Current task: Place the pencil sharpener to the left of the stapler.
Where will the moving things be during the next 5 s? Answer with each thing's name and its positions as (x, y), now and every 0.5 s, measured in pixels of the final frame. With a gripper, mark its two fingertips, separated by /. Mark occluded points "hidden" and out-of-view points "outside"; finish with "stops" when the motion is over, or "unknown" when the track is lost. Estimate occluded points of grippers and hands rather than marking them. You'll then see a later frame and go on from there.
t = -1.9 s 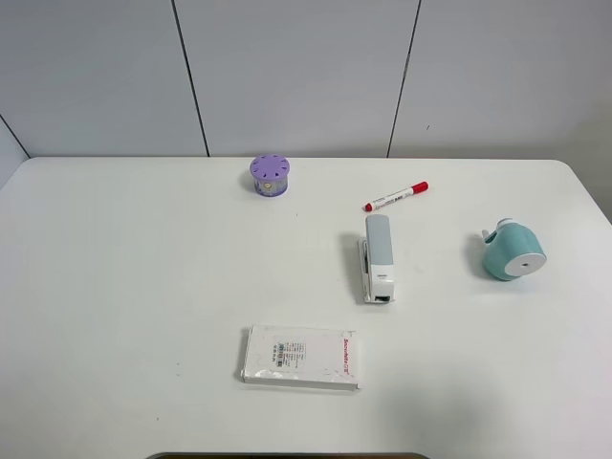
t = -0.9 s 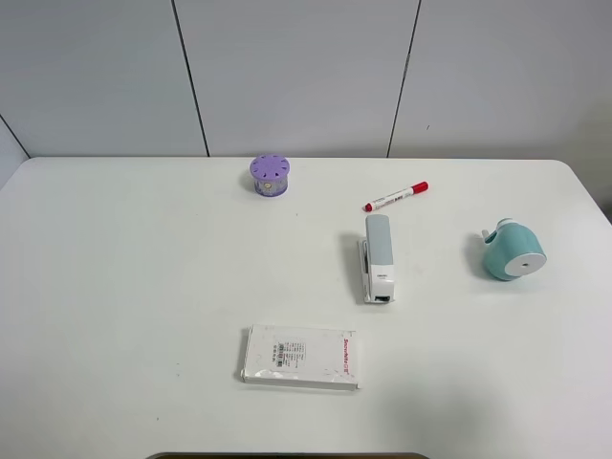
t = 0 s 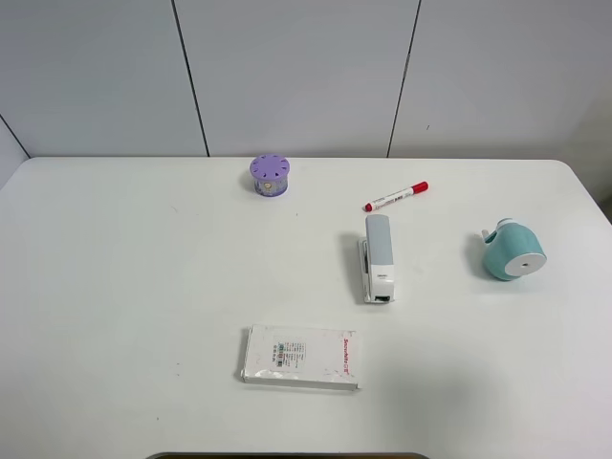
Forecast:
black robot gripper: outside outside outside outside (528, 215)/(600, 210) (503, 226)/(571, 221) (495, 235)/(564, 229) (488, 244)/(557, 237) (483, 251)/(549, 244) (480, 257)/(544, 250) (487, 253)/(550, 254)

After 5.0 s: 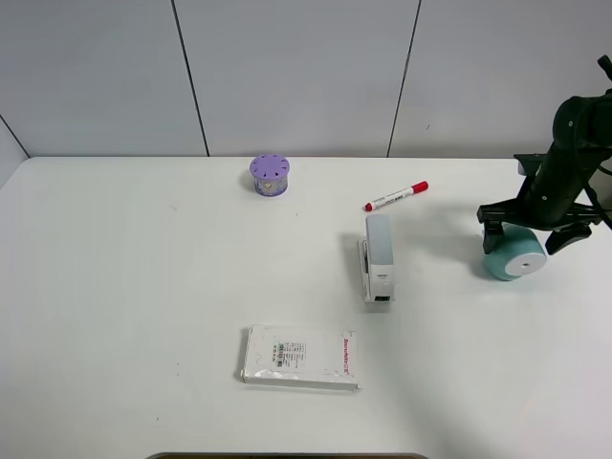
teal pencil sharpener: (514, 251) (514, 251) (514, 251) (513, 251) (509, 251) (509, 251) (507, 247) (494, 226) (481, 204) (450, 194) (391, 211)
black robot gripper: (487, 253)/(550, 254) (482, 251)/(544, 252) (476, 256)/(541, 253) (476, 268)/(540, 264) (481, 268)/(535, 264) (481, 268)/(535, 264) (479, 264)/(533, 260) (465, 242)/(522, 239) (451, 221)/(511, 217) (421, 214)/(481, 205) (364, 237)/(423, 217)

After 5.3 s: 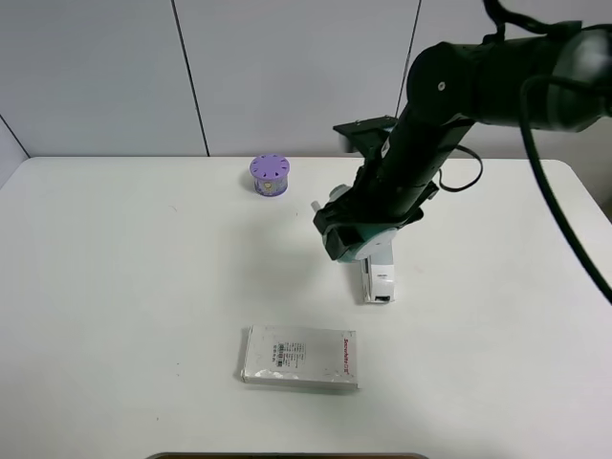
teal pencil sharpener: (358, 229) (312, 221) (308, 237) (310, 259) (311, 265) stops
black robot gripper: (333, 258)/(390, 233) (288, 250)/(340, 226) (286, 264)/(335, 240) (291, 286)/(335, 261) (292, 291)/(336, 266) (287, 290)/(336, 267) (281, 270)/(333, 250) (303, 210)/(364, 191) (343, 132)/(419, 115) (369, 82)/(453, 66) outside

